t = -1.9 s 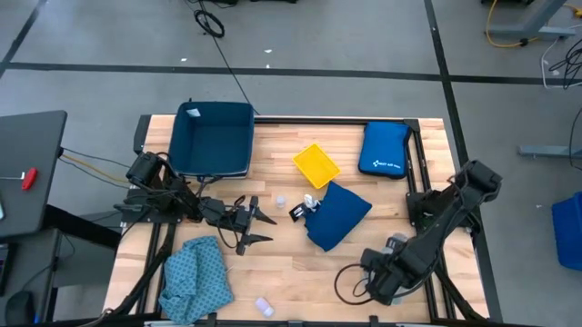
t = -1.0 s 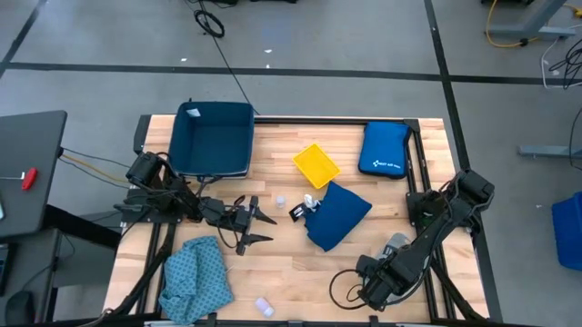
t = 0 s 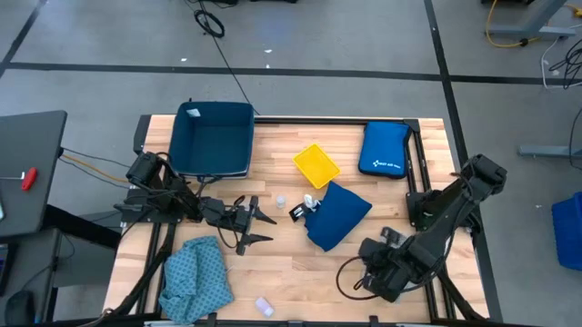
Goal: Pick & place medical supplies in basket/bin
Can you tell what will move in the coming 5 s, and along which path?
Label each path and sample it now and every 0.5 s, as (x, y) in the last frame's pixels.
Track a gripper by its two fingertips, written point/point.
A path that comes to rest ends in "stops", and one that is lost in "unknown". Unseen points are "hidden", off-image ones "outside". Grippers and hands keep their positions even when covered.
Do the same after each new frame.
robot's left gripper: (277, 224)/(273, 239) (276, 222)/(273, 237) (272, 202)/(272, 215) (279, 198)/(280, 212) (286, 195)/(288, 210) (278, 188)/(280, 202) (279, 190)/(281, 204) (282, 189)/(284, 203) (285, 192)/(287, 205) (285, 191)/(287, 201) (289, 190)/(291, 198)
robot's right gripper: (364, 263)/(367, 256) (320, 251)/(322, 244) (309, 239)/(308, 232) (305, 230)/(305, 223) stops

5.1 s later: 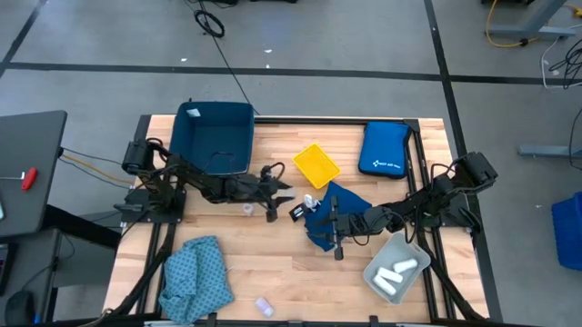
small white bottle: (285, 193) (297, 173) (309, 166) (316, 164) (321, 166) (325, 168) (318, 169) stops
robot's left gripper: (292, 189)/(294, 197) (298, 169)/(299, 178) (306, 155)/(308, 163) (316, 159)/(318, 166) (322, 160)/(324, 168) (327, 160)/(329, 167) (317, 161)/(320, 168) (314, 163)/(318, 173) (317, 160)/(320, 171) (302, 169)/(305, 182) (266, 190)/(268, 203)

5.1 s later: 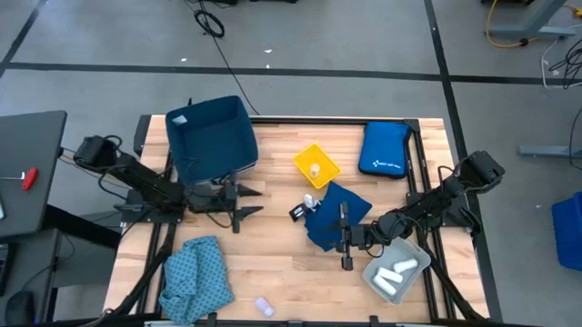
small white bottle: hidden (247, 209) (247, 209) (247, 209) (247, 209) (247, 209) (250, 208) (276, 198) hidden hidden hidden
robot's left gripper: (262, 194)/(264, 206) (251, 208)/(253, 221) (242, 202)/(245, 215) (240, 200)/(244, 214) (246, 201)/(249, 216) (247, 202)/(250, 215) (249, 205)/(251, 212) (259, 202)/(260, 208) (262, 190)/(262, 190) (269, 197)/(270, 202) (259, 193)/(261, 206)
robot's right gripper: (314, 241)/(313, 233) (314, 241)/(313, 233) (314, 241)/(313, 233) (314, 241)/(313, 233) (314, 241)/(313, 233) (314, 240)/(313, 232) (314, 240)/(313, 232) (314, 240)/(313, 232) (314, 240)/(313, 232) (311, 229)/(311, 221) (311, 229)/(312, 222)

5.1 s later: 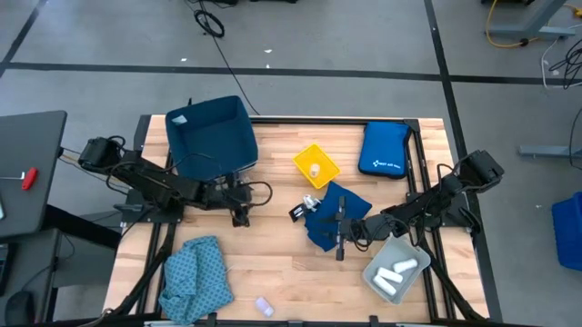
small white bottle: hidden hidden (247, 189) (257, 194) (264, 199) (268, 207) (281, 196) (296, 187) (307, 171) (311, 161) (313, 161)
robot's left gripper: (254, 190)/(256, 203) (242, 179)/(246, 191) (242, 179)/(248, 191) (251, 189)/(255, 200) (262, 195)/(264, 205) (271, 204)/(272, 212) (287, 190)/(288, 200) (300, 182)/(300, 191) (316, 168)/(317, 176) (314, 158)/(316, 165) (314, 158)/(317, 165)
robot's right gripper: (311, 229)/(312, 222) (311, 229)/(312, 222) (311, 229)/(312, 222) (311, 229)/(311, 222) (311, 229)/(311, 222) (311, 229)/(311, 222) (310, 233)/(310, 225) (340, 223)/(339, 215) (359, 212)/(358, 205) stops

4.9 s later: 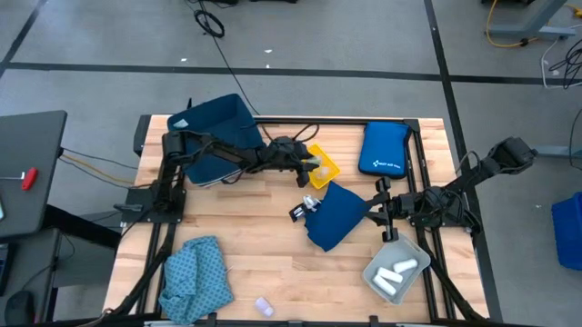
robot's left gripper: (315, 158)/(318, 165) (313, 160)/(316, 170) (320, 160)/(322, 171) (312, 198)/(311, 213) (276, 245)/(270, 258) (265, 270)/(254, 284) (268, 289)/(256, 303) (268, 304)/(255, 317) (271, 302)/(258, 315) (270, 304)/(259, 314) (270, 302)/(264, 309)

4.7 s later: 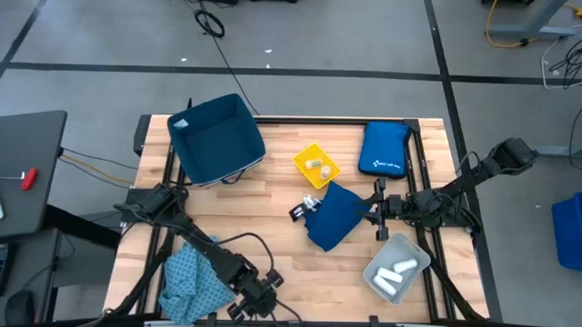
white bottle with lavender label: hidden hidden (274, 311) (282, 265) (296, 201) (307, 165) (317, 156) (316, 158) (313, 160) hidden hidden
robot's left gripper: (269, 303)/(261, 311) (272, 303)/(265, 309) (278, 306)/(272, 313) (286, 260)/(282, 269) (298, 196)/(298, 205) (306, 159)/(307, 166) (318, 151)/(321, 158) (313, 155)/(316, 161) (311, 158)/(313, 164) (310, 158)/(313, 167) (320, 157)/(322, 166)

